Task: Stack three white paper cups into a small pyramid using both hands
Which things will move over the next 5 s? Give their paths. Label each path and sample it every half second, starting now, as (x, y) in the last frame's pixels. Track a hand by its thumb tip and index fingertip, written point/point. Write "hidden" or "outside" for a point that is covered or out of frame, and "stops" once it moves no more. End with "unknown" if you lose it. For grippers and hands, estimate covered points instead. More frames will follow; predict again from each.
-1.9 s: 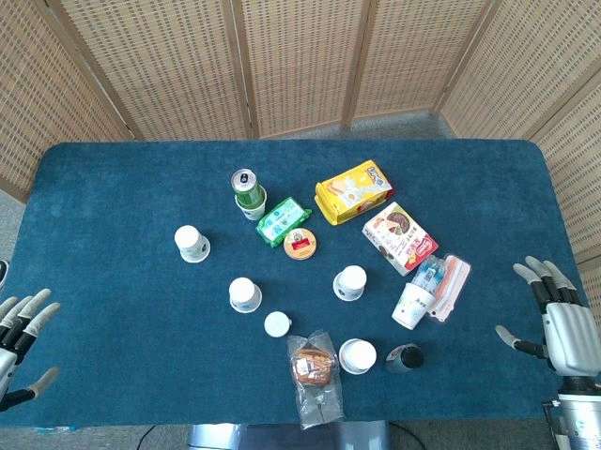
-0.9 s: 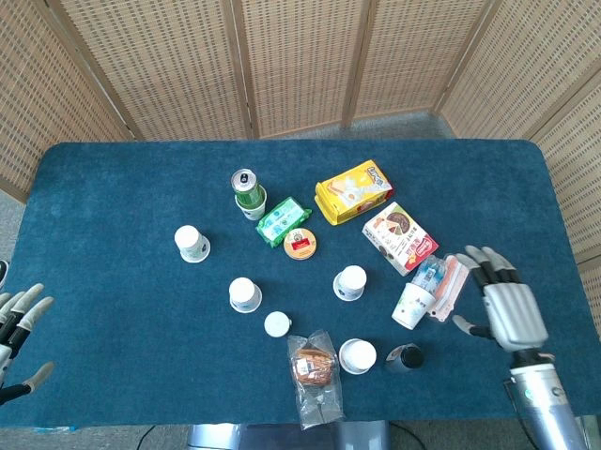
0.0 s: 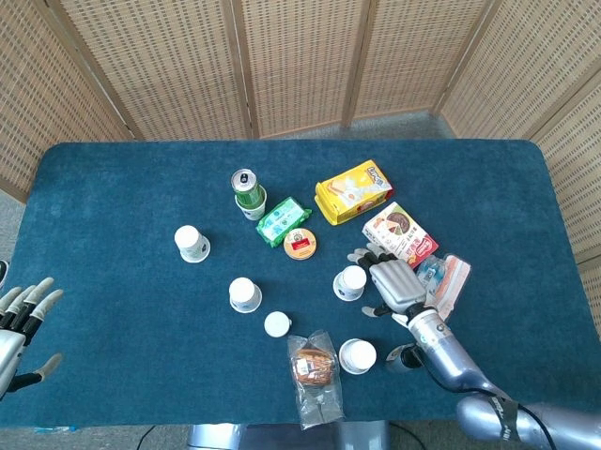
white paper cup: (350, 283) (351, 285) (343, 289) (313, 293) (287, 298) (279, 299) (280, 296) (281, 295) stops
right robot hand: (363, 309)/(348, 257) (357, 301)/(344, 258) (348, 301)/(338, 269) (318, 306)/(307, 274) (291, 312)/(279, 279) (282, 311)/(269, 278) (284, 308)/(271, 276) (285, 307)/(268, 268) (289, 307)/(266, 253) (312, 276)/(299, 213) (393, 243)/(399, 187)

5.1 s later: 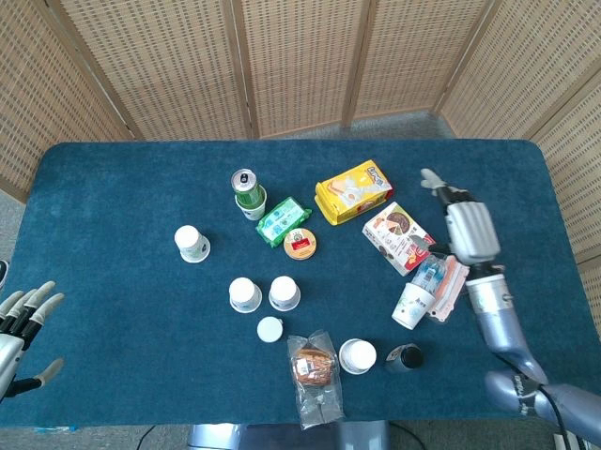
white paper cup: (192, 244) (192, 244) (192, 244) (192, 244) (192, 244) (192, 244) (192, 244) (192, 244) (194, 245) (199, 248) (210, 250)
left robot hand: (62, 360)/(62, 295) (66, 364)/(68, 298) (61, 362)/(62, 296) (70, 348)/(72, 282) (110, 296)/(121, 236) (141, 271)/(155, 217) (164, 262)/(179, 211) (177, 259)/(191, 213) (185, 257)/(195, 221) (191, 258)/(199, 227) (200, 261)/(212, 227)
right robot hand: (412, 237)/(422, 183) (459, 270)/(475, 209) (474, 316)/(485, 250) (483, 319)/(498, 253) (483, 319)/(501, 252) (485, 318)/(504, 250) (486, 317)/(507, 249) (488, 314)/(511, 246) (488, 313)/(509, 247) (487, 313)/(507, 249) (486, 314)/(504, 250)

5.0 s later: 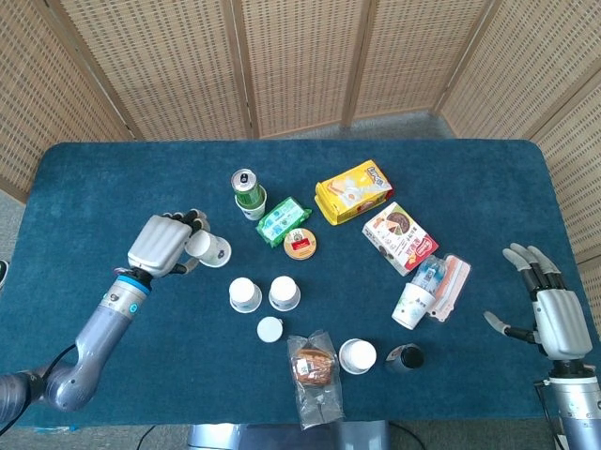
white paper cup: (208, 248) (252, 270) (263, 280) (270, 284) (271, 284) (271, 283) (270, 283) (269, 281) (262, 281) stops
left robot hand: (197, 260)/(208, 226) (239, 283)/(254, 247) (251, 291)/(266, 256) (256, 294)/(273, 260) (255, 295)/(275, 259) (252, 298)/(272, 258) (256, 299)/(277, 258) (259, 295)/(278, 258) (253, 293)/(270, 258) stops

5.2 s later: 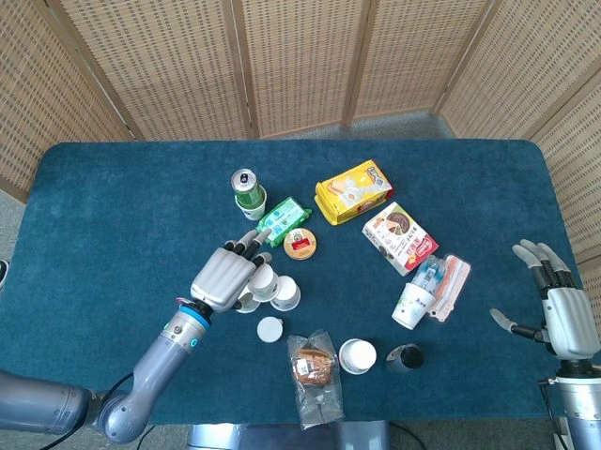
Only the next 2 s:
left robot hand: (251, 296)/(270, 257) (245, 291)/(269, 237) (196, 276)/(213, 217) (125, 296)/(133, 234) (74, 340)/(75, 279)
right robot hand: (492, 310)/(514, 247) (492, 310)/(514, 247) (489, 313)/(511, 248) (484, 315)/(504, 251) (479, 318)/(497, 254)

